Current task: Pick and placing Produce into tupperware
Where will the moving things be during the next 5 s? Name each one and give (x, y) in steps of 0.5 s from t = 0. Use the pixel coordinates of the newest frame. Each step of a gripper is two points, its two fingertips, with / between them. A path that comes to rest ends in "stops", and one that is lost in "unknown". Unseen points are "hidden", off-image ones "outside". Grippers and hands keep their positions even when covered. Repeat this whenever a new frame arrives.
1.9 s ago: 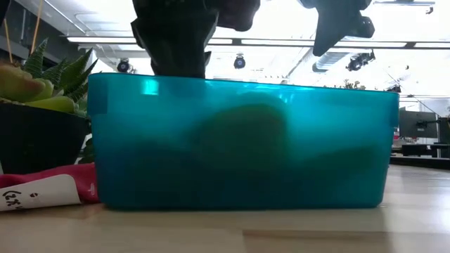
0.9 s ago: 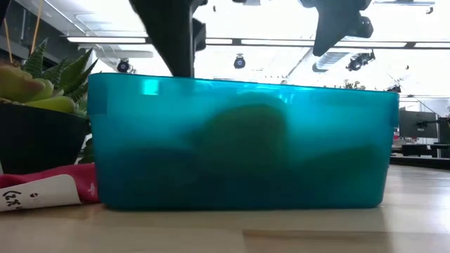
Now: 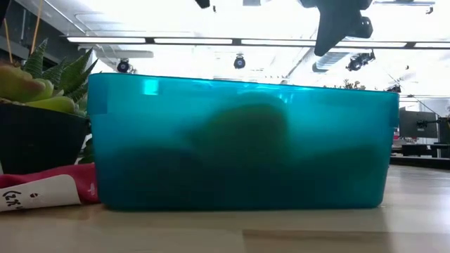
robot's left gripper: outside outside outside outside (49, 27)/(53, 23) (1, 44)/(6, 41) outside outside outside outside outside
robot's right gripper: (317, 55)/(317, 55) (316, 55)/(316, 55) (316, 54)/(316, 54) (316, 54)/(316, 54) (315, 53)/(315, 53) (311, 51)/(311, 51) (308, 49)/(309, 49) (306, 50)/(307, 50) (299, 48)/(299, 48) stops

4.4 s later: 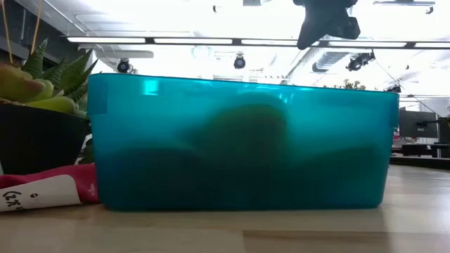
robot's right gripper: (299, 48)/(299, 48) (299, 48)/(299, 48) (299, 48)/(299, 48) (299, 48)/(299, 48) (294, 44)/(295, 44) (293, 43)/(294, 44) (294, 44)/(294, 44) (293, 44)/(293, 44) (292, 43)/(292, 43) (288, 40)/(288, 41) (287, 40)/(287, 40)

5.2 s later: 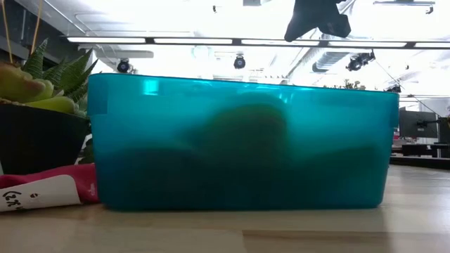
robot's right gripper: (286, 39)/(286, 40) (286, 39)/(286, 39) (286, 39)/(286, 39) (286, 39)/(286, 39) (286, 39)/(286, 39) (286, 39)/(286, 39) (286, 39)/(287, 39) (286, 39)/(287, 39) (287, 39)/(287, 39) (286, 37)/(286, 38) (274, 15)/(274, 15)

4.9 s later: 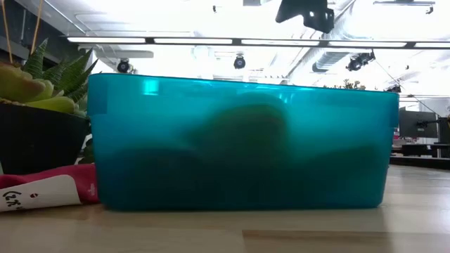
robot's right gripper: (277, 22)/(277, 22) outside outside outside outside outside outside outside outside outside outside

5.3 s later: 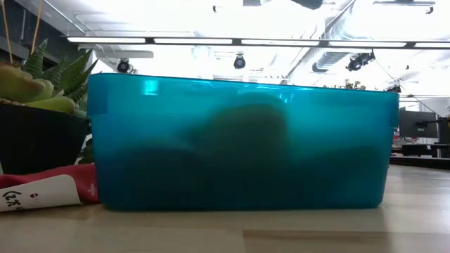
yellow produce piece: hidden (278, 4) (283, 72) (302, 107) (291, 96) (280, 85) (272, 82) (278, 104) (277, 114) (278, 127) (278, 134)
robot's right gripper: outside outside (277, 62)/(277, 66) (299, 92)/(299, 94) (281, 56)/(282, 59) (272, 44)/(272, 47) (270, 73)/(270, 75) (285, 89)/(284, 91) (281, 95)/(280, 97) (290, 123)/(289, 125) (292, 126)/(289, 130)

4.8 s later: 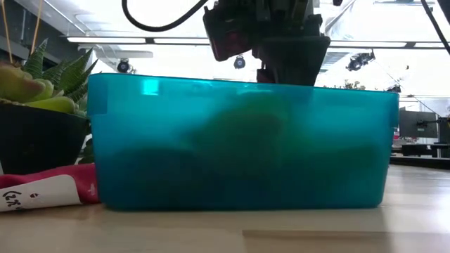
robot's left gripper: outside outside outside outside outside outside outside (114, 11)/(112, 4) (116, 36)/(116, 36) (111, 48)/(111, 48) (111, 50)/(111, 50)
robot's right gripper: (291, 127)/(290, 129) (292, 125)/(289, 131) (261, 88)/(259, 94) (258, 45)/(256, 49) outside outside outside outside outside outside outside

